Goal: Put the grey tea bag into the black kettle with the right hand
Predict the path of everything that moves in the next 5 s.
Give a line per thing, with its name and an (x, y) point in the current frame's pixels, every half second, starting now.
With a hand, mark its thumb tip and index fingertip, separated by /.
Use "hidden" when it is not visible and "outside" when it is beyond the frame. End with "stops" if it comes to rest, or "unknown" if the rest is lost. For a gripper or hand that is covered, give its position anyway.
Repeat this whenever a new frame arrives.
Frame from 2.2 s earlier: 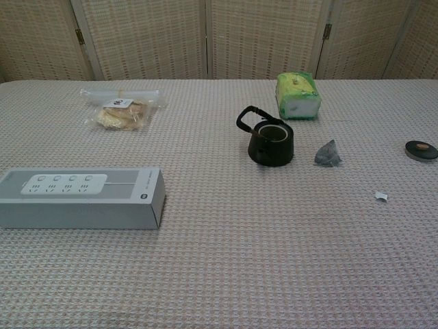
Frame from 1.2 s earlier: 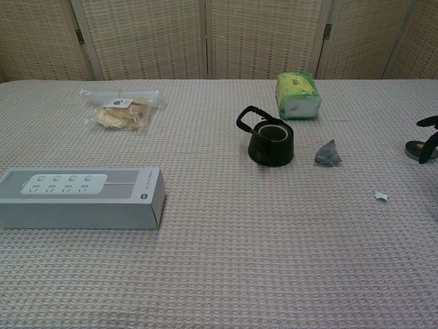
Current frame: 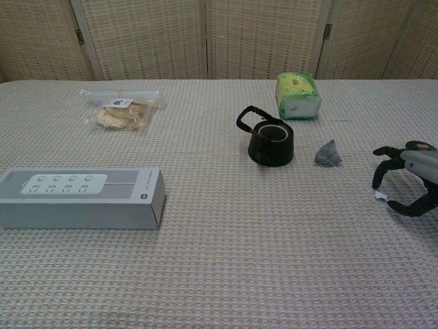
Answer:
grey tea bag: (328, 155) (328, 155) (328, 155) (328, 155) (328, 155) (328, 155) (336, 166) (324, 141) (324, 133) (314, 130) (295, 128)
right robot hand: (389, 203)/(375, 188) (386, 202)/(377, 191) (379, 199)/(375, 194) (378, 197)/(374, 193) (378, 190)/(376, 186) (379, 174)/(378, 171) (384, 117)/(382, 116) (368, 70)/(366, 70) (343, 53)/(341, 53) (321, 48)/(319, 49) (307, 51)/(305, 52)

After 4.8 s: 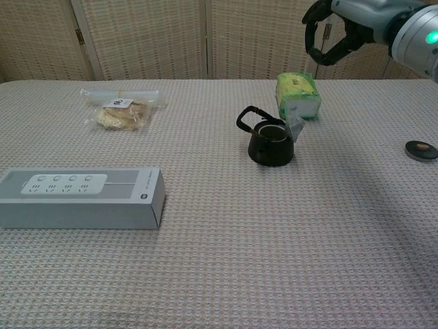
grey tea bag: (294, 125) (297, 133) (292, 130) (272, 129) stops
right robot hand: (311, 50)/(309, 51) (301, 53)/(299, 53) (287, 50)/(285, 50) (284, 63)/(282, 62) (307, 89)/(305, 87) (343, 134)/(329, 113) (374, 141)/(340, 105) (390, 84)/(354, 78) (351, 96)/(325, 100) (322, 112)/(302, 116) (304, 120)/(287, 122)

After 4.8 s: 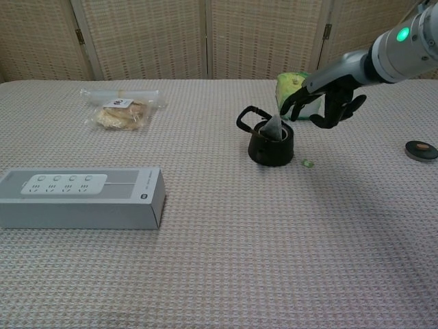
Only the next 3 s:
right robot hand: (311, 117)/(293, 120) (294, 125)/(279, 125) (290, 136)/(273, 130) (287, 144)/(269, 133) (290, 131)/(270, 123) (348, 82)/(311, 56) outside

